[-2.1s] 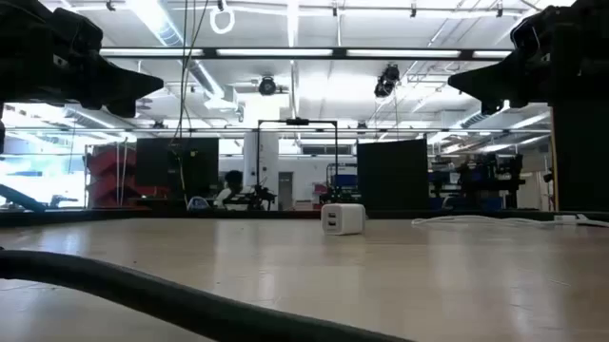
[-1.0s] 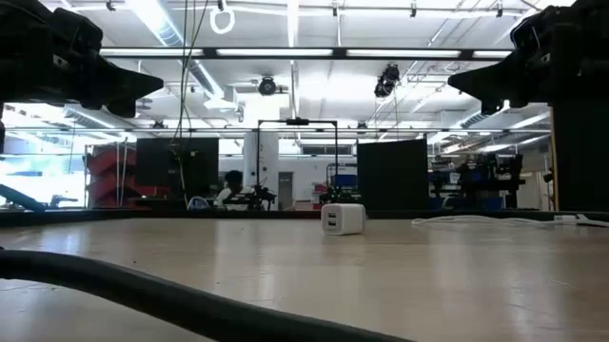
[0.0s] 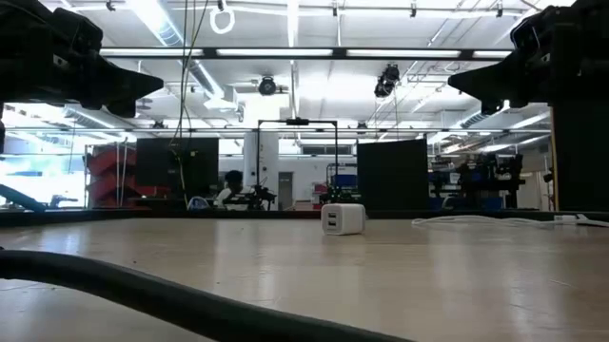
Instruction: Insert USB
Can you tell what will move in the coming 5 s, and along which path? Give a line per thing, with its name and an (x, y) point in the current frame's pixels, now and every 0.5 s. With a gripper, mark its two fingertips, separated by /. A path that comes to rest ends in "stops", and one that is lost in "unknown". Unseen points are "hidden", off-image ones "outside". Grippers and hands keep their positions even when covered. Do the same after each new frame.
robot's left gripper: (159, 82)/(159, 82) (160, 83)/(159, 83) (158, 56)/(158, 56) (123, 12)/(123, 12) (139, 13)/(139, 13) outside outside outside outside outside outside

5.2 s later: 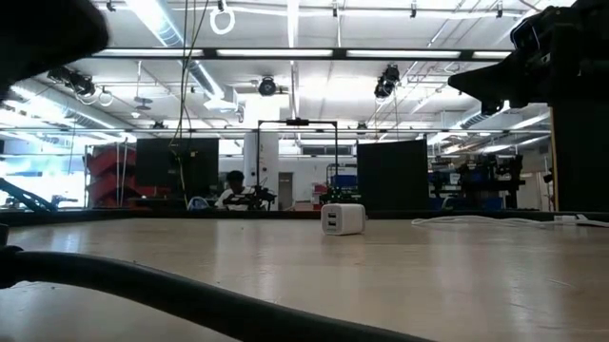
black power strip with cord: (162, 292) (160, 292) (151, 275) (97, 146) (102, 65) (189, 82) (188, 95) (186, 135) (186, 165) (187, 181) (188, 187)
robot's left gripper: outside (85, 280)/outside (45, 294)/(11, 303) (132, 64)/(130, 63) outside outside outside (265, 61)/(265, 61) (307, 122)/(307, 122) (311, 151)/(311, 151) (309, 164)/(309, 164)

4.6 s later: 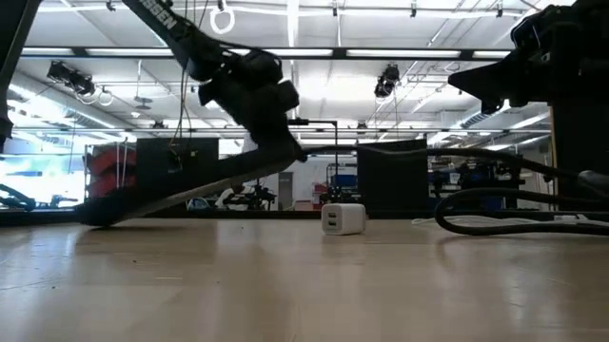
black power strip with cord: (187, 184) (188, 188) (195, 185) (188, 201) (188, 206) (187, 215) stops
robot's left gripper: (307, 158)/(307, 158) (311, 162)/(311, 162) (316, 155)/(316, 154) (322, 183)/(322, 183) (320, 193)/(320, 192) (319, 212)/(320, 211) (336, 168)/(336, 163) (355, 147)/(352, 141) (359, 146)/(356, 140) (355, 152)/(350, 146) (356, 151)/(350, 146)
robot's right gripper: (450, 80)/(450, 80) (450, 80)/(450, 80) (451, 65)/(451, 65) (452, 49)/(452, 50) (450, 56)/(450, 56) (447, 66)/(446, 68) (442, 82)/(441, 84) (428, 114)/(428, 116) (474, 132)/(476, 132) (548, 172)/(552, 172) (556, 210)/(559, 209)

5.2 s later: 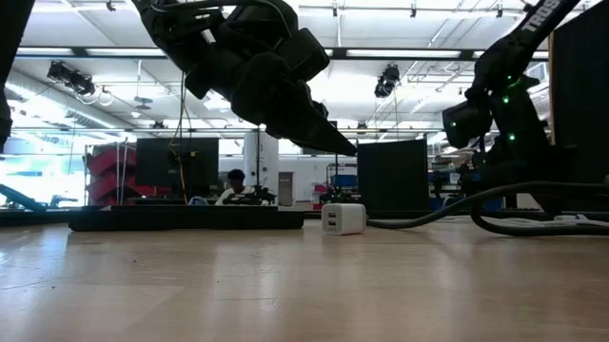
white USB charger: (344, 219) (344, 219) (344, 219) (344, 219) (344, 219) (344, 219) (344, 219) (344, 219) (343, 219) (343, 217) (355, 179)
white USB cable: (514, 221) (514, 221) (514, 221) (509, 220) (469, 213) (419, 202) (400, 198) (400, 198) (400, 198) (400, 198) (394, 196)
robot's left gripper: (356, 151)/(350, 147) (348, 162)/(342, 156) (348, 162)/(341, 157) (347, 164)/(340, 159) (344, 169)/(343, 168) (340, 179)/(344, 176) (351, 167)/(356, 166) (339, 189)/(346, 191) (347, 188)/(359, 188) (340, 229)/(352, 233) (376, 190)/(383, 191)
robot's right gripper: (554, 212)/(556, 212) (560, 208)/(562, 207) (574, 220)/(578, 218) (573, 222)/(574, 222) (485, 193)/(485, 193) (404, 150)/(404, 150) (400, 149)/(400, 149) (399, 149)/(399, 149) (400, 149)/(400, 149) (400, 149)/(400, 149) (396, 146)/(396, 146)

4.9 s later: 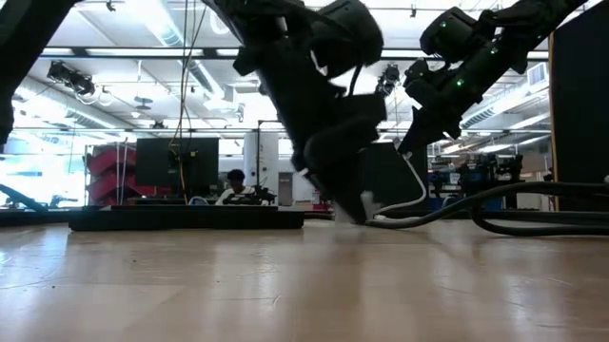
white USB charger: (354, 210) (358, 55) (299, 8) (318, 6) (340, 6) (342, 0) hidden hidden hidden hidden (325, 11)
white USB cable: (400, 199) (373, 187) (340, 166) (322, 153) (317, 145) (317, 141) (319, 144) (321, 147) (329, 167) (338, 191) (347, 215)
robot's left gripper: (356, 216)/(363, 218) (365, 62)/(373, 56) (306, 26)/(308, 11) (335, 12)/outside outside outside outside outside outside outside outside
robot's right gripper: (401, 150)/(401, 150) (380, 125)/(380, 125) (345, 95)/(345, 95) (332, 63)/(332, 63) (339, 24)/(339, 24) (339, 14)/(339, 14) (342, 11)/(342, 11) (340, 7)/(340, 7) (343, 3)/(343, 3) (338, 23)/(338, 23) (328, 92)/(328, 92)

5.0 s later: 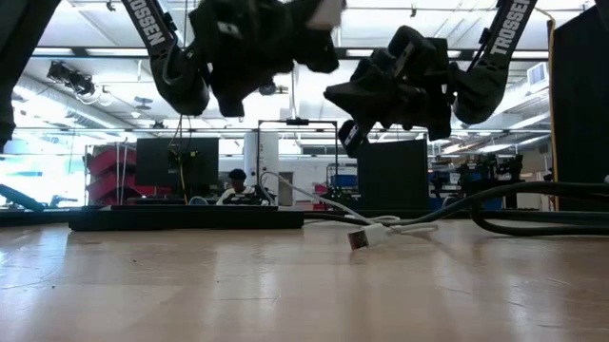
white USB charger: (325, 11) (319, 105) (313, 119) (334, 109) (319, 123) (318, 127) (318, 126) (341, 92) (393, 68) (397, 71) (416, 54)
robot's left gripper: outside (332, 110)/(326, 116) (327, 116)/(319, 133) (346, 101)/(340, 120) (325, 123)/(321, 139) (328, 122)/(326, 137) (322, 103)/(324, 129) (295, 58)/(300, 63) (315, 97)/(298, 98) (351, 148)/(338, 142) (367, 181)/(369, 165)
robot's right gripper: (328, 92)/(328, 92) (335, 82)/(335, 82) (342, 95)/(335, 112) (337, 94)/(324, 124) (311, 128)/(313, 143) (309, 126)/(312, 139) (311, 126)/(312, 135) (338, 84)/(329, 96) (388, 65)/(376, 79) (398, 63)/(383, 76) (431, 44)/(409, 58)

